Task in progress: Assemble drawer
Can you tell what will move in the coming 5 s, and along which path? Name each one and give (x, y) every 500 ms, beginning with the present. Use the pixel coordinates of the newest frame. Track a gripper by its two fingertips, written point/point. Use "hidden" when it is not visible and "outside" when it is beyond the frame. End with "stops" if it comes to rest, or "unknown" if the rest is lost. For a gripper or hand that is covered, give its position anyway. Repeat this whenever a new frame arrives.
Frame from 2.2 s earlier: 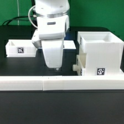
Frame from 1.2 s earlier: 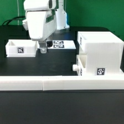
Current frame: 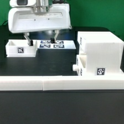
white drawer with knob: (22, 48) (22, 48) (22, 48) (22, 48) (22, 48) (22, 48) (24, 48) (25, 49) (28, 48) (37, 47) (40, 48)
gripper: (32, 45)/(51, 43) (27, 43)/(45, 41) (23, 42)/(41, 40) (25, 43)/(42, 42) (30, 49)/(47, 47) (30, 50)/(46, 48) (35, 49)/(40, 49) (37, 49)/(38, 49) (40, 48)/(41, 48) (51, 46)/(52, 46) (54, 46)/(55, 45)

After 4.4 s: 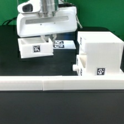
white drawer with knob: (36, 47) (39, 48) (43, 49) (50, 49) (54, 49) (57, 50) (58, 51) (61, 53) (64, 54) (65, 54) (66, 54)
gripper: (48, 47)/(49, 46) (54, 46)/(55, 45) (52, 47)/(54, 46) (53, 47)/(54, 46) (52, 47)/(52, 46) (51, 47)/(51, 47) (52, 50)/(52, 49) (52, 51)/(52, 50) (55, 51)/(55, 50) (56, 51)/(56, 50) (57, 51)/(57, 51)

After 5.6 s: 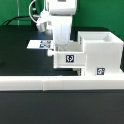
white drawer with knob: (69, 55) (69, 55) (69, 55) (69, 55) (69, 55) (70, 55) (73, 55) stops
gripper: (60, 52)/(60, 51) (60, 52)/(60, 51) (59, 52)/(59, 52) (59, 52)/(59, 51) (59, 52)/(59, 51) (59, 52)/(59, 51) (63, 52)/(63, 52) (65, 53)/(65, 52) (64, 53)/(64, 52) (63, 51)/(63, 45) (56, 32)/(57, 26)

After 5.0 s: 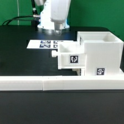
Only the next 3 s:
white drawer with knob: (73, 55) (73, 55) (73, 55) (73, 55) (76, 54) (87, 55) (96, 55)
gripper: (56, 32)/(57, 26) (49, 30)/(51, 23) (31, 42)/(33, 35) (36, 51)/(38, 42) (50, 54)/(53, 44) (63, 57)/(66, 47) (71, 58)/(75, 47)

